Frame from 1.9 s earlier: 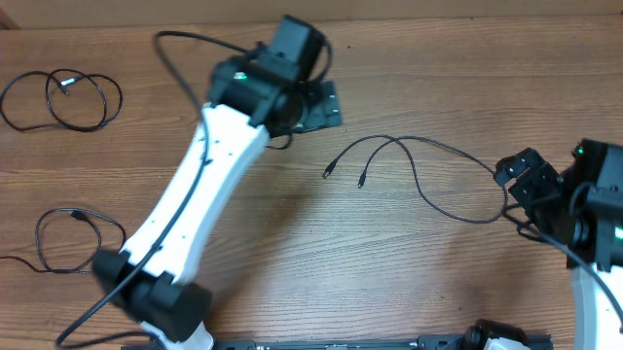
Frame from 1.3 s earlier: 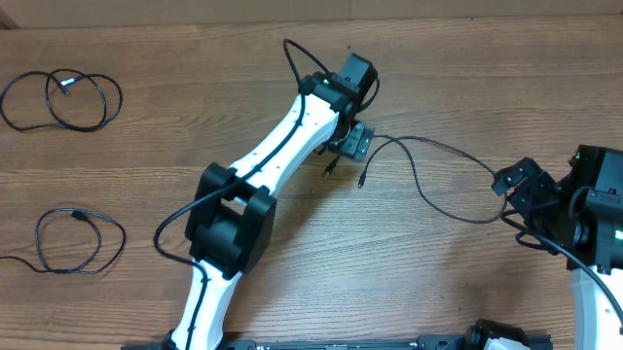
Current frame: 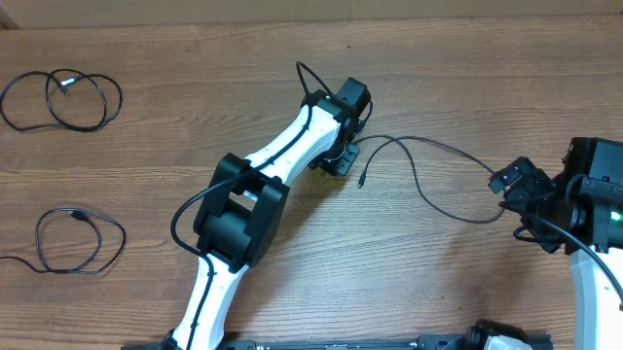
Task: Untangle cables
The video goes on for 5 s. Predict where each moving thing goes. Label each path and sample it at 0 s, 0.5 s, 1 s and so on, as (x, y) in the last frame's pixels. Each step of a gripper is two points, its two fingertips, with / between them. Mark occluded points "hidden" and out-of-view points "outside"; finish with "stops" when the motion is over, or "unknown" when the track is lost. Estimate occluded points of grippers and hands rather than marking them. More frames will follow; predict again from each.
black USB cable: (423, 173) (415, 172) (324, 159) (244, 151) (200, 151) (150, 102) (177, 90) (190, 99) (189, 105) stops
robot's left gripper: (327, 165)/(335, 169) (299, 167)/(299, 167) (192, 145)/(192, 144) (87, 148)/(87, 148) (38, 98)/(38, 97) outside (138, 39)/(138, 39) (133, 117)/(158, 108) (79, 139)/(126, 120) (49, 100)/(109, 70) (84, 220)/(146, 193)
robot's right gripper: (495, 180)/(532, 220) (495, 179)/(531, 219) (485, 177)/(520, 216) (475, 175)/(508, 214) (470, 171)/(503, 208) (472, 162)/(504, 200) stops

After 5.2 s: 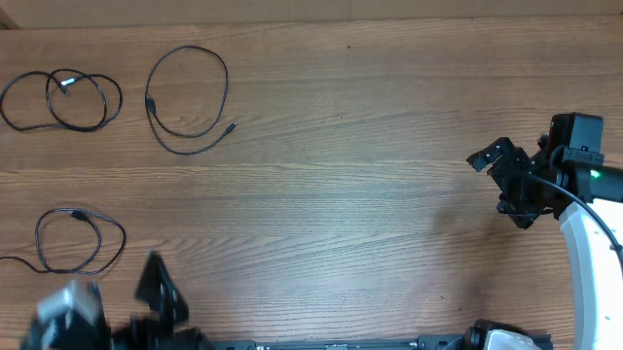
robot's left gripper: (97, 276)/(154, 247) (109, 336)/(158, 302) (114, 304)/(182, 291) (120, 292)/(191, 292) (129, 286)/(201, 294) (134, 286)/(205, 296) (148, 254)/(215, 270) (155, 229)/(218, 242) (168, 199)/(224, 207) (179, 200)/(232, 208) (177, 201)/(229, 208)

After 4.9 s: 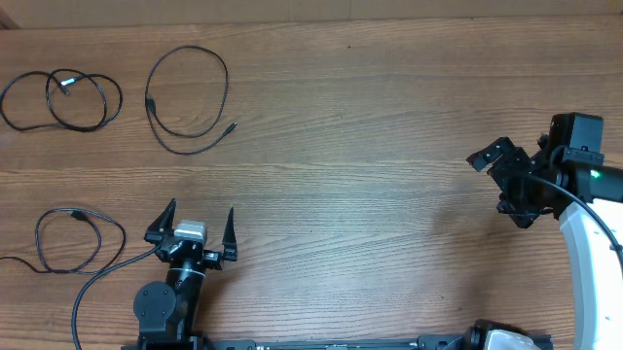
robot's right gripper: (471, 161)/(501, 200) (471, 161)/(501, 200) (471, 161)/(501, 201) (471, 161)/(501, 200) (471, 161)/(501, 201) (479, 176)/(510, 216) (489, 204)/(526, 236) (497, 215)/(543, 240) (478, 202)/(524, 214) (456, 183)/(500, 187) (448, 188)/(498, 187)

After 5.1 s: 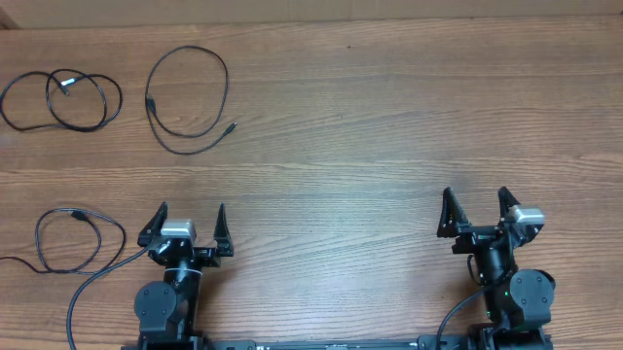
robot's right gripper: (449, 190)/(499, 189) (458, 191)/(508, 195) stops

